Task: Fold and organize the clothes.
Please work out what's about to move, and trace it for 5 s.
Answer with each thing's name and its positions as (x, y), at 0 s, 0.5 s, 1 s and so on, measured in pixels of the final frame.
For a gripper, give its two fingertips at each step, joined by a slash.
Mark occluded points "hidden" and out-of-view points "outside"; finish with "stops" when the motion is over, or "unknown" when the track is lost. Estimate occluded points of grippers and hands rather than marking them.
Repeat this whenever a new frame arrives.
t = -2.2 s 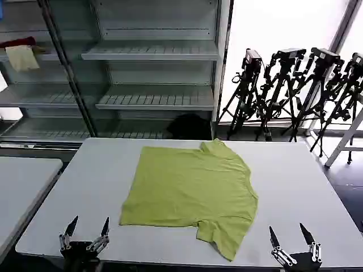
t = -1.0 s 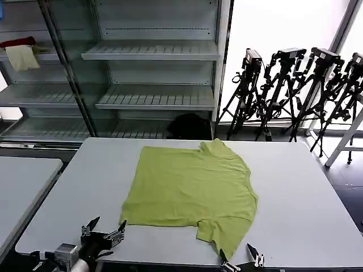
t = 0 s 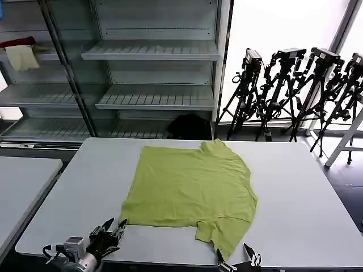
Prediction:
green T-shirt: (193, 192) (193, 192) (192, 191) (192, 190) (192, 185) (191, 178) (191, 175) (191, 175) (193, 175) stops
robot's left gripper: (119, 219)/(119, 219) (120, 221)/(120, 221) (122, 213)/(122, 213) (121, 205)/(121, 205) (119, 194)/(119, 194) (120, 188)/(120, 188) (123, 184)/(123, 184) (124, 187)/(124, 187) (130, 186)/(130, 186) (132, 182)/(132, 182) (129, 181)/(130, 181)
robot's right gripper: (230, 245)/(234, 244) (233, 244)/(233, 244) (234, 237)/(234, 237) (238, 224)/(238, 224) (241, 206)/(241, 206) (242, 188)/(242, 188) (240, 182)/(240, 182) (241, 182)/(241, 182) (247, 187)/(247, 187) (246, 188)/(246, 188) (236, 195)/(255, 191)

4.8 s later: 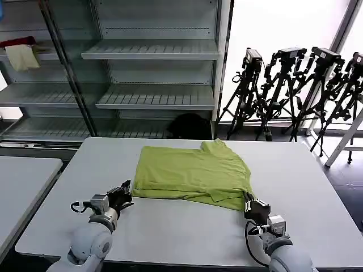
green T-shirt: (195, 175) (195, 175) (195, 175) (195, 175) (195, 175) (195, 175) (195, 175) (193, 179) (187, 188) (179, 195) (178, 196)
robot's left gripper: (129, 180)/(129, 180) (117, 184)/(136, 185) (120, 192)/(139, 193) (124, 192)/(136, 192) (130, 191)/(138, 191) (136, 192)/(136, 192) (137, 192)/(137, 192) (132, 193)/(132, 193) (123, 204)/(123, 204) (112, 222)/(112, 222) (112, 223)/(112, 223)
robot's right gripper: (236, 193)/(255, 189) (238, 198)/(257, 194) (243, 202)/(263, 200) (238, 204)/(250, 202) (240, 206)/(248, 204) (246, 205)/(249, 205) (249, 204)/(249, 204) (253, 205)/(253, 205) (251, 218)/(251, 218) (254, 233)/(255, 233) (244, 221)/(263, 216)

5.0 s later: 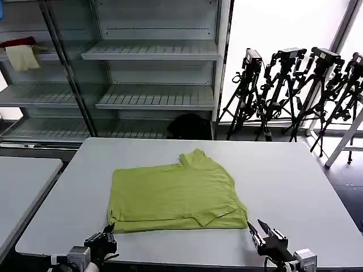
green T-shirt: (178, 196) (178, 196) (178, 196) (183, 200) (188, 206) stops
robot's left gripper: (112, 223)/(112, 223) (115, 220)/(115, 220) (116, 218)/(116, 218) (114, 218)/(114, 218) (103, 229)/(127, 230) (98, 226)/(124, 229) (111, 195)/(135, 198) (120, 173)/(139, 176) (120, 170)/(138, 172) (116, 170)/(133, 171) (125, 174)/(126, 174)
robot's right gripper: (244, 221)/(263, 216) (240, 220)/(241, 219) (239, 223)/(239, 223) (252, 229)/(252, 229) (248, 244)/(270, 237) (256, 229)/(280, 224) (246, 188)/(267, 183) (217, 161)/(234, 156) (207, 153)/(222, 148) (205, 155)/(220, 150) (210, 158)/(214, 157)

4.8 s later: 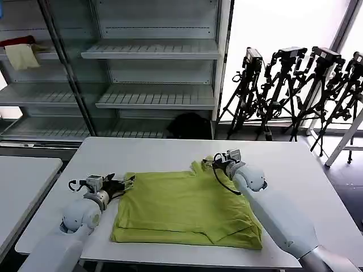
robot's left gripper: (118, 172)/(132, 174) (126, 175)/(126, 175) (127, 175)/(127, 175) (127, 170)/(127, 170) (123, 173)/(123, 173) (117, 175)/(135, 180) (124, 169)/(141, 173) (133, 174)/(133, 174) (137, 177)/(137, 177) (135, 168)/(135, 168) (136, 168)/(136, 168)
robot's right gripper: (206, 158)/(219, 153) (212, 159)/(212, 159) (212, 160)/(212, 160) (214, 153)/(214, 153) (220, 158)/(220, 158) (223, 166)/(223, 166) (222, 167)/(222, 167) (222, 165)/(222, 165) (221, 164)/(221, 164) (222, 163)/(222, 163) (226, 165)/(226, 165)

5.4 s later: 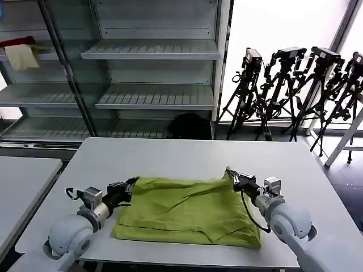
green T-shirt: (188, 211) (188, 214) (188, 217) (188, 218) (189, 218) (189, 219) (189, 219) (189, 219) (190, 219) (193, 219) (187, 216)
robot's left gripper: (137, 176)/(137, 176) (129, 184)/(129, 184) (128, 194)/(128, 194) (125, 200)/(125, 200) (123, 199)/(123, 199) (115, 200)/(135, 208) (116, 202)/(137, 205) (116, 204)/(137, 202) (130, 206)/(130, 206) (134, 210)/(134, 210) (132, 197)/(132, 197)
robot's right gripper: (229, 168)/(229, 168) (231, 175)/(231, 175) (234, 185)/(234, 185) (236, 194)/(236, 194) (238, 200)/(238, 200) (232, 202)/(252, 201) (243, 194)/(264, 193) (254, 194)/(276, 192) (257, 193)/(279, 191) stops

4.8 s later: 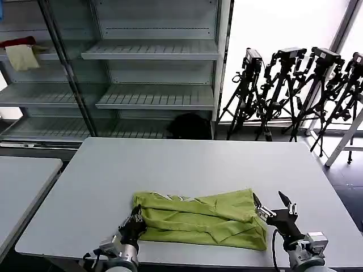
green T-shirt: (197, 220) (170, 210) (131, 206) (137, 204) (148, 204) (153, 206) (158, 207) stops
robot's left gripper: (138, 206)/(138, 206) (112, 188)/(112, 188) (59, 185)/(59, 185) (94, 170)/(94, 170) (144, 174)/(144, 174) (169, 187)/(169, 187) (170, 190)/(190, 190) (177, 183)/(198, 185) (163, 186)/(184, 188) (120, 196)/(140, 194) (118, 197)/(137, 194)

